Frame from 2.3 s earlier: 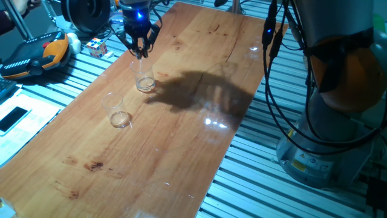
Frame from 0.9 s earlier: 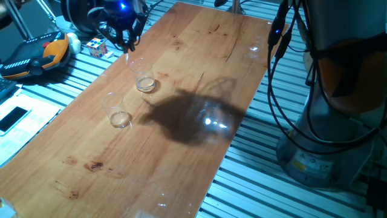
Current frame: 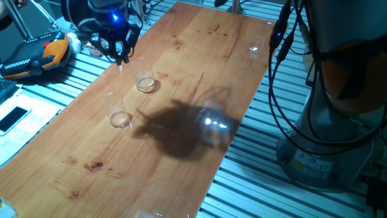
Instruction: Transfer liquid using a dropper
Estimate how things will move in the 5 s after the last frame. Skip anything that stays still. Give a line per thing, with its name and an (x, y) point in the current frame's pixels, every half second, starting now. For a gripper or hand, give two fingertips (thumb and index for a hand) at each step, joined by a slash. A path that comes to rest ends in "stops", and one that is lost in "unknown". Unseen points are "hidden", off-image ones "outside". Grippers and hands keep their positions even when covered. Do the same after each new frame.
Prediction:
clear dropper with red bulb: (121, 65) (120, 73) (120, 73) (119, 73) (115, 84) (112, 94) (113, 100) (114, 103) (115, 105) stops
human hand: (21, 3)/(26, 1) (21, 5)/(26, 3) (21, 5)/(26, 3) (21, 5)/(26, 3) (23, 8)/(28, 5) (24, 10)/(29, 8) (26, 13)/(31, 11) (26, 14)/(32, 12) (27, 15)/(33, 13) stops
gripper: (120, 62)/(124, 61) (119, 69)/(123, 68) (120, 68)/(123, 67) (119, 69)/(123, 67) (113, 78)/(117, 77) (111, 87)/(115, 86) (111, 93)/(115, 92) (112, 96)/(116, 95) (112, 98)/(117, 97) stops

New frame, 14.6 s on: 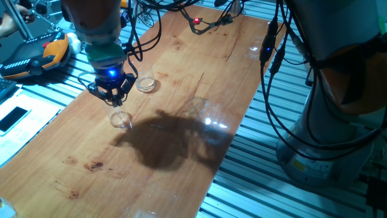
human hand: (27, 18)/(33, 16) (27, 18)/(33, 16) (27, 18)/(33, 16) (27, 18)/(33, 16) (27, 18)/(33, 16) (27, 18)/(33, 16) (27, 18)/(33, 16) (27, 18)/(33, 16) (27, 13)/(33, 11) (28, 11)/(34, 8) (29, 8)/(35, 5)
gripper: (116, 103)/(118, 103) (116, 103)/(117, 103) (116, 103)/(117, 103) (116, 104)/(117, 103) (115, 104)/(118, 103) (114, 104)/(119, 103) (113, 104)/(121, 102) (113, 103)/(121, 100) (116, 96)/(124, 94) (125, 85)/(129, 84) (130, 80)/(130, 80)

